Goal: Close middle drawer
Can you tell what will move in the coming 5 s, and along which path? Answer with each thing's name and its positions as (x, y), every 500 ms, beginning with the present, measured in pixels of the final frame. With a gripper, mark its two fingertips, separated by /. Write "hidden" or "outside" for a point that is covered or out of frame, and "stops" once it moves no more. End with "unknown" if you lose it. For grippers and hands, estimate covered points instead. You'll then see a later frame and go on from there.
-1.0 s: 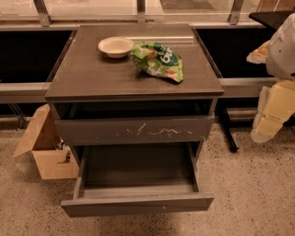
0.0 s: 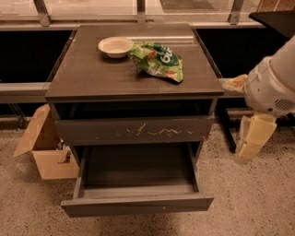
grey middle drawer: (138, 180) (138, 180) (138, 180) (138, 180) (138, 180) (138, 180) (138, 180) (138, 180) (138, 180) (137, 172) (138, 166)
robot gripper: (224, 86)/(240, 162) (204, 111)/(224, 182) (190, 135)/(211, 202) (185, 150)/(205, 214) (183, 158)/(202, 221) (177, 177)/(195, 226) (176, 200)/(185, 224) (177, 218)/(181, 223) (178, 224)/(181, 229) (178, 217)/(182, 223) (174, 221)/(178, 226)

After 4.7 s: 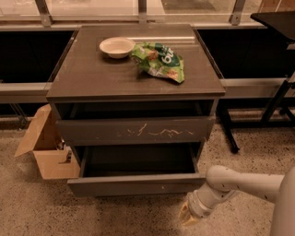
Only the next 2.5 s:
grey middle drawer: (138, 168) (138, 165) (138, 165) (138, 160) stops
robot gripper: (179, 218)/(183, 224) (172, 222)/(175, 227) (153, 208)/(158, 227) (121, 201)/(128, 229) (113, 196)/(121, 228) (116, 193)/(124, 226)

